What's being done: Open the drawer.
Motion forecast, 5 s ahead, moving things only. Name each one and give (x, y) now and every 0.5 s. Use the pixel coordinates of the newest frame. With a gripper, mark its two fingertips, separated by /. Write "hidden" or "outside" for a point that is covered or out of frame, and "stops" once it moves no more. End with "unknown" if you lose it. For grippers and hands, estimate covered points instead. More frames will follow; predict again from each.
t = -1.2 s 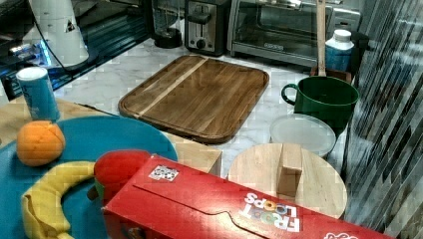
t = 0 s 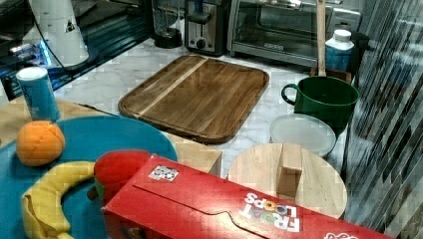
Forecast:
wooden drawer with black handle: (117, 162) (117, 162) (117, 162) (117, 162) (117, 162) (117, 162) (117, 162) (117, 162) (118, 161) (121, 158) (139, 141)
black robot gripper: (160, 16)/(198, 13) (150, 43)/(188, 36) (140, 70)/(177, 58) (140, 93)/(175, 78) (147, 114)/(177, 97) (144, 127)/(172, 111) (133, 135)/(161, 121) (134, 138)/(163, 123) (135, 139)/(166, 124) (137, 138)/(170, 124) (160, 121)/(187, 108)

